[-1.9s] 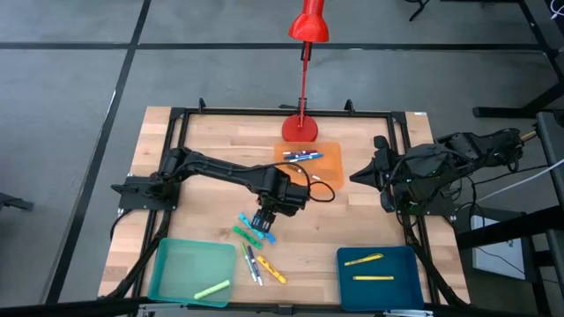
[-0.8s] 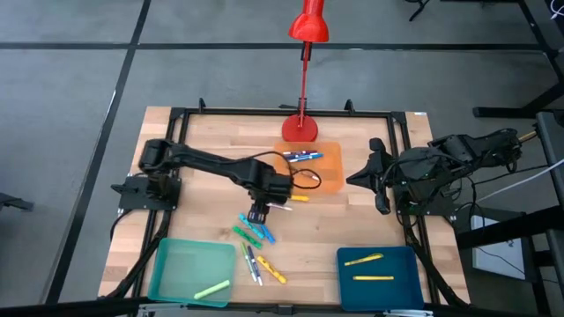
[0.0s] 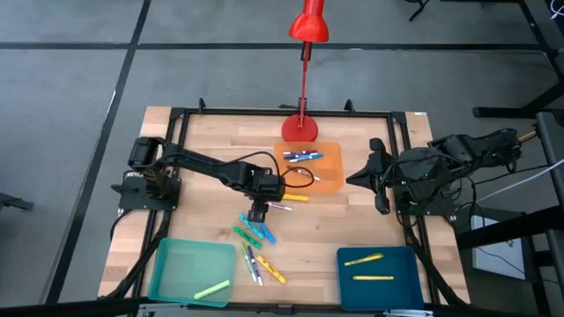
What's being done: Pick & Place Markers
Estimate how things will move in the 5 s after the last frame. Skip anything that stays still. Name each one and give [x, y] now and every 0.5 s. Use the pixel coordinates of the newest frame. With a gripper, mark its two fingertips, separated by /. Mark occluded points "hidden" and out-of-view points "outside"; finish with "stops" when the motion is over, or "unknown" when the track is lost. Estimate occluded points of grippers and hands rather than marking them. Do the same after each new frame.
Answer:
pink and white pen: [276, 205] [276, 205] [276, 205] [276, 205] [276, 206] [277, 208] [279, 210] [289, 193] [300, 177] [309, 163] [309, 159]
robot's left gripper: [270, 195]/[268, 206] [272, 199]/[270, 210] [270, 201]/[268, 211] [267, 204]/[266, 211] [266, 207]/[266, 208] [267, 206]/[266, 208] [272, 208]/[271, 209] [289, 194]/[289, 195] [292, 174]/[292, 176] [302, 161]/[302, 163] [303, 159]/[303, 160]

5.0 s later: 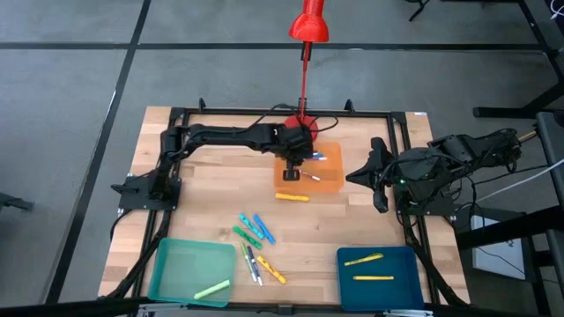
robot's left gripper: [303, 159]/[303, 160] [302, 161]/[302, 163] [301, 160]/[301, 164] [298, 163]/[297, 171] [293, 183]/[291, 191] [277, 211]/[271, 220] [265, 223]/[257, 235] [257, 228]/[249, 241] [255, 224]/[247, 236] [254, 219]/[247, 231] [252, 220]/[245, 231]
robot's right gripper: [346, 178]/[346, 177] [346, 178]/[346, 177] [346, 178]/[346, 177] [346, 179]/[346, 177] [346, 179]/[346, 178] [346, 179]/[346, 178] [346, 179]/[347, 178] [346, 180]/[346, 178] [340, 187]/[340, 185] stops

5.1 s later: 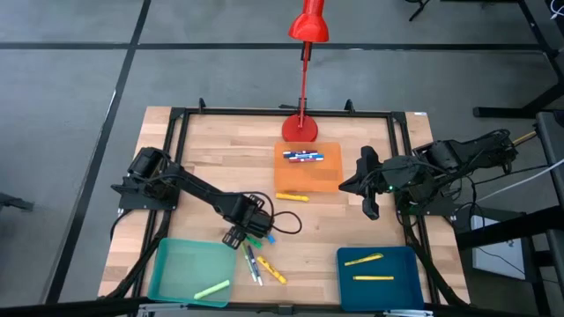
blue marker: [264, 229] [264, 229] [264, 229] [264, 229] [264, 229] [264, 229] [264, 229] [271, 224] [277, 220] stops
robot's left gripper: [252, 220]/[245, 232] [255, 218]/[248, 229] [255, 218]/[248, 229] [256, 216]/[249, 227] [254, 220]/[247, 231] [254, 218]/[247, 229] [252, 221]/[248, 227] [249, 220]/[247, 223] [252, 217]/[250, 220] [251, 216]/[250, 220] [238, 230]/[237, 234]

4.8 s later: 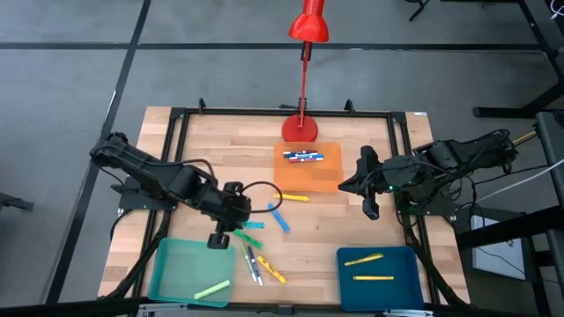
turquoise marker: [246, 225] [238, 237] [235, 240] [230, 247] [217, 255] [209, 258] [207, 258] [206, 258] hidden hidden [200, 272]
robot's left gripper: [243, 223]/[242, 227] [234, 237]/[233, 241] [231, 240]/[231, 244] [226, 246]/[226, 250] [214, 256]/[213, 260] [206, 257]/[205, 261] [203, 259]/[202, 263] [204, 259]/[203, 263] [201, 265]/[200, 269] [197, 263]/[196, 269] [197, 266]/[193, 278]

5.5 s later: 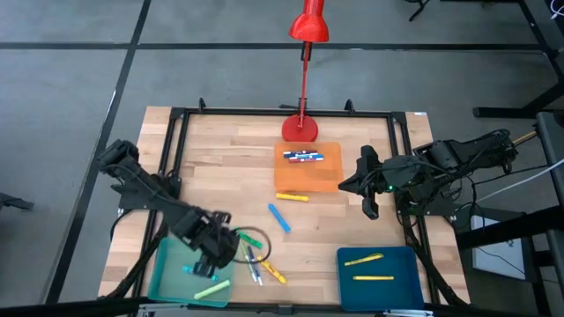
robot's left gripper: [225, 244]/[221, 256] [256, 214]/[253, 226] [269, 210]/[265, 221] [275, 211]/[269, 221] [280, 207]/[274, 216] [278, 214]/[272, 222] [277, 213]/[271, 222] [276, 213]/[270, 221] [272, 218]/[270, 220] stops

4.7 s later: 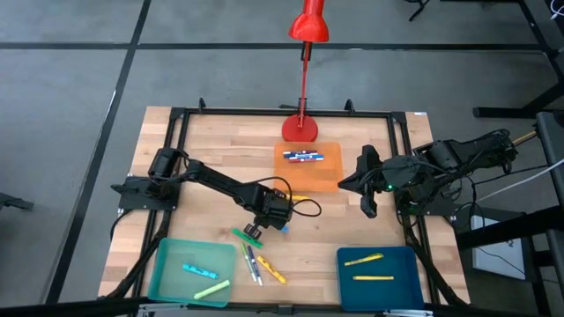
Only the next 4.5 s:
blue marker: [276, 219] [268, 216] [258, 215] [238, 239] [218, 259] [210, 262] [208, 260] [207, 257] [206, 255] hidden
robot's left gripper: [270, 219]/[269, 221] [264, 214]/[262, 216] [256, 210]/[254, 213] [234, 238]/[232, 241] [213, 260]/[211, 264] [207, 260]/[205, 264] [206, 259]/[204, 263] [206, 260]/[205, 263] [202, 251]/[201, 258] [197, 263]/[196, 269]
robot's right gripper: [339, 185]/[339, 184] [339, 185]/[339, 184] [339, 185]/[339, 184] [339, 185]/[339, 184] [339, 185]/[339, 184] [337, 196]/[337, 194] [358, 195]/[358, 194] [369, 192]/[369, 191] [374, 187]/[374, 187] [374, 187]/[374, 187]

